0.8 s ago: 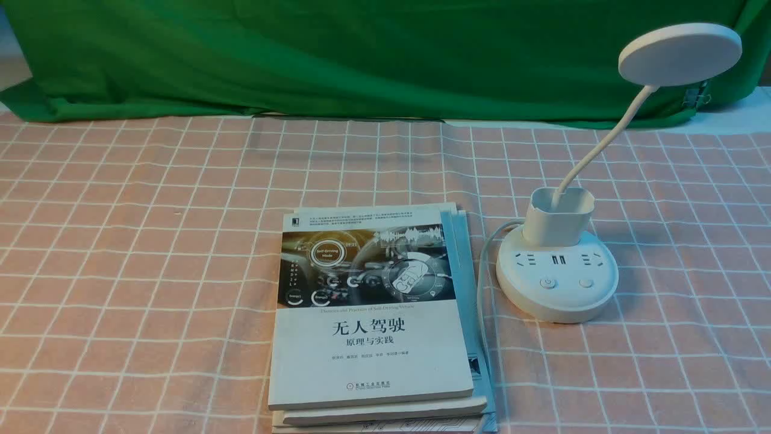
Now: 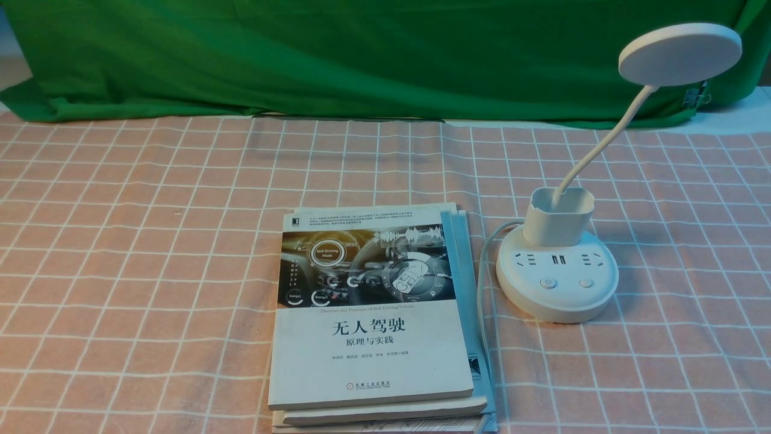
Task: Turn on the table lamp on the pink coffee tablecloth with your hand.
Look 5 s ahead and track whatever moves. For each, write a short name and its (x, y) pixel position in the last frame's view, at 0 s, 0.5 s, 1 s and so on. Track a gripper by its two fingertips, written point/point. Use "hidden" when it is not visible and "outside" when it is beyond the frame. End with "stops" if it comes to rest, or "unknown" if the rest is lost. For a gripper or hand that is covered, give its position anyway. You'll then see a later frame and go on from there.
robot's right gripper: outside outside outside outside outside (661, 272)/(664, 270) (596, 266)/(598, 265) (589, 270)/(591, 269) (584, 279)/(587, 277) (581, 274)/(584, 273) (583, 265)/(585, 264)

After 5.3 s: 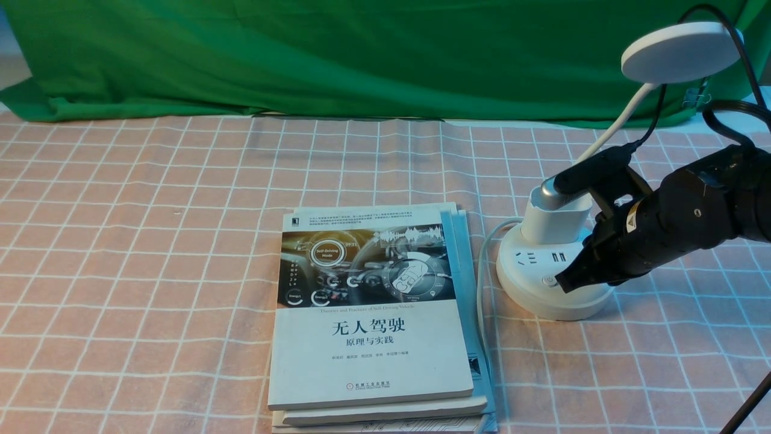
robot's right gripper: (586, 267)/(588, 265) (587, 267)/(590, 265) (587, 270)/(590, 268) (581, 272)/(583, 271) (685, 225)/(690, 224) outside outside outside outside stops

